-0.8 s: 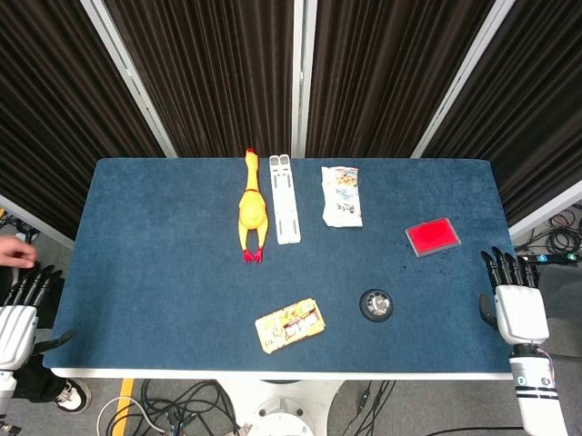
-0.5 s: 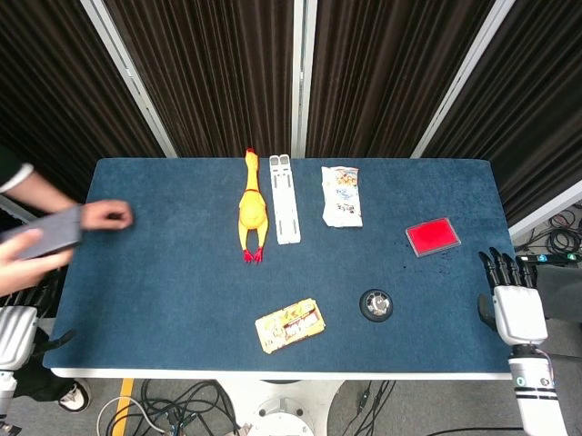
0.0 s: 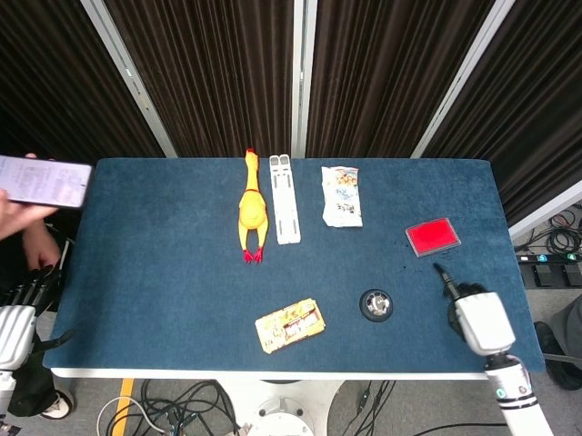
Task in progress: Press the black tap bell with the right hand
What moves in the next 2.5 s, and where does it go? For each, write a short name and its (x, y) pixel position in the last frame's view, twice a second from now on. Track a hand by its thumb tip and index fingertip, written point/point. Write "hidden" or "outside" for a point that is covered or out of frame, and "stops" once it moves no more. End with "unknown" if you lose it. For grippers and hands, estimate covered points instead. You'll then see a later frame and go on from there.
right robot hand: (453, 304)/(435, 263) (431, 323)/(408, 286) (412, 337)/(386, 303) (408, 332)/(383, 298) stops

